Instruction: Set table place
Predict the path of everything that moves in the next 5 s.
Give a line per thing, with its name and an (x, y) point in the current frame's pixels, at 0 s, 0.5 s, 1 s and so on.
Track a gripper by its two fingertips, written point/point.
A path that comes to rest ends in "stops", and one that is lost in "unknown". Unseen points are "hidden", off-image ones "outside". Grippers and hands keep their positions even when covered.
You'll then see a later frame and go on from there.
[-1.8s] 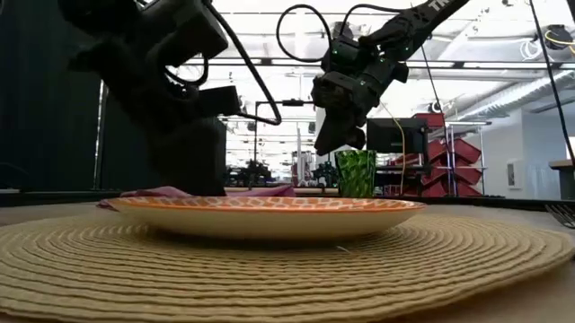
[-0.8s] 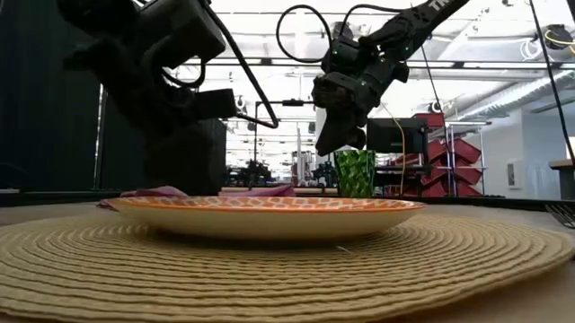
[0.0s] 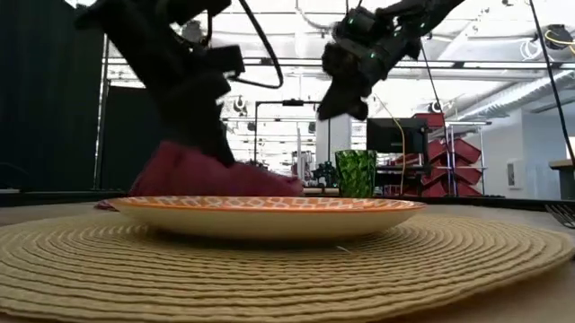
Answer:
purple cloth napkin: (205, 181) (193, 174) (182, 170) (174, 177) (166, 184) (162, 189) (162, 189) (153, 191) (142, 192) (127, 193) (108, 192)
left gripper: (225, 165)/(231, 164) (196, 158)/(201, 157) (172, 152)/(178, 151) (164, 163)/(170, 162) (155, 174)/(162, 174) (151, 182)/(170, 179) (171, 163)/(190, 161) (162, 172)/(177, 170) (145, 189)/(155, 187) (120, 189)/(128, 187) (84, 163)/(93, 161)
right gripper: (320, 120)/(317, 111) (333, 92)/(331, 83) (334, 93)/(332, 83) (333, 90)/(332, 79) (332, 86)/(332, 75) (333, 82)/(334, 71) (334, 92)/(334, 81) (341, 91)/(341, 82) (350, 87)/(349, 78) (360, 78)/(359, 68) (370, 59)/(369, 49)

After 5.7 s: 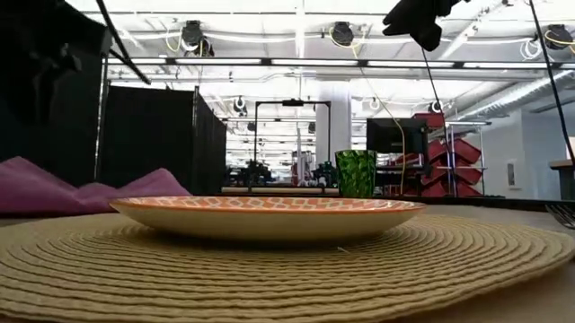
purple cloth napkin: (81, 192) (77, 195) (74, 196) (74, 196) (74, 196) (68, 198) (61, 201) (56, 201) stops
left gripper: (32, 127)/(43, 126) (11, 175)/(21, 173) (3, 175)/(12, 173) (92, 139)/(101, 137) (138, 165)/(146, 164) (129, 183)/(137, 181) (111, 194)/(120, 193) (86, 191)/(94, 190) (117, 136)/(124, 135) (48, 117)/(57, 115) (14, 160)/(23, 159)
right gripper: (384, 33)/(384, 22) (383, 26)/(384, 14) (384, 25)/(385, 13) (385, 26)/(386, 13) (388, 23)/(389, 11) (387, 22)/(388, 9) (385, 22)/(386, 9) (384, 20)/(385, 7) (383, 18)/(385, 5) (380, 20)/(382, 8) (382, 23)/(384, 10)

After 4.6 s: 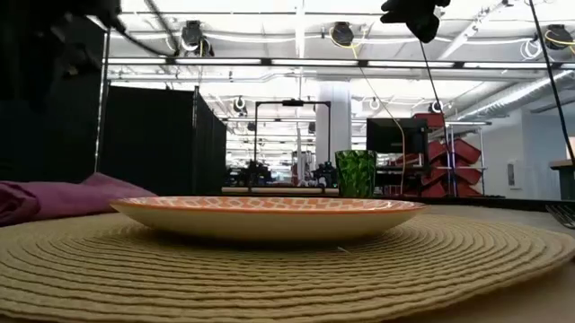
left gripper: (34, 113)/(43, 111) (12, 167)/(20, 165) (0, 197)/(7, 196) outside outside outside outside outside outside outside outside
right gripper: (380, 21)/(382, 8) (382, 23)/(384, 10) (382, 23)/(384, 11) (382, 23)/(384, 11) (382, 23)/(384, 11) (382, 23)/(384, 10) (388, 30)/(390, 17) (430, 69)/(427, 52) (460, 97)/(453, 76) outside outside

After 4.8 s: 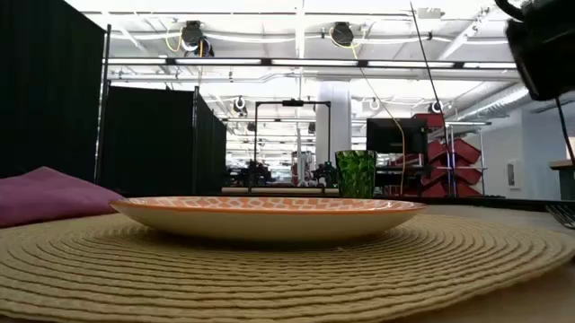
metal fork: (564, 215) (564, 215) (563, 216) (562, 217) (561, 217) (561, 217) (560, 217) (559, 218) (558, 218) (546, 220) (503, 194)
metal table knife: hidden hidden hidden hidden (530, 228) (530, 229) (530, 229) (530, 229) (530, 229) (541, 231) (553, 234)

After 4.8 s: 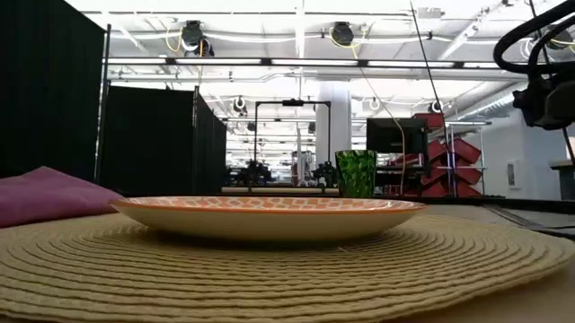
metal fork: (535, 223) (455, 150) (375, 78) (309, 19) (301, 17) (296, 12) (279, 17) (279, 22) (251, 27) (117, 11) hidden
right gripper: outside outside outside (301, 0)/(303, 0) (296, 0)/(298, 0) (293, 0)/(295, 0) (281, 0)/(283, 0) (279, 0)/(281, 0) (281, 3)/(282, 0) (313, 38)/(305, 14) (311, 22)/(304, 0)

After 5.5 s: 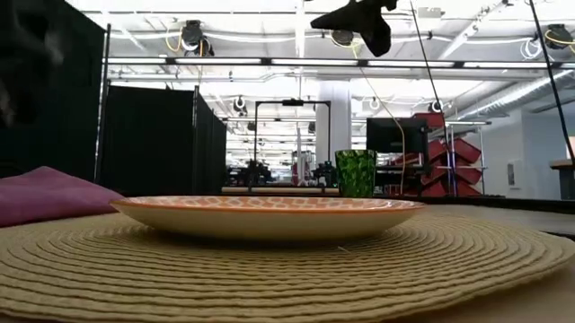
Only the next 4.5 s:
metal fork: (38, 52) (49, 104) (47, 110) (44, 115) hidden hidden (55, 128) (70, 174) (76, 200) (86, 182)
left gripper: (18, 63)/(22, 56) (20, 115)/(22, 108) (19, 121)/(21, 114) (18, 127)/(20, 120) (13, 121)/(16, 114) (10, 112)/(14, 107) (26, 133)/(31, 128) (37, 176)/(44, 174) (41, 197)/(50, 195) (48, 181)/(56, 179)
right gripper: (311, 24)/(304, 0) (307, 17)/(301, 0) (307, 17)/(301, 0) (307, 17)/(301, 0) (307, 17)/(301, 0) (305, 19)/(299, 1) (301, 31)/(295, 4) stops

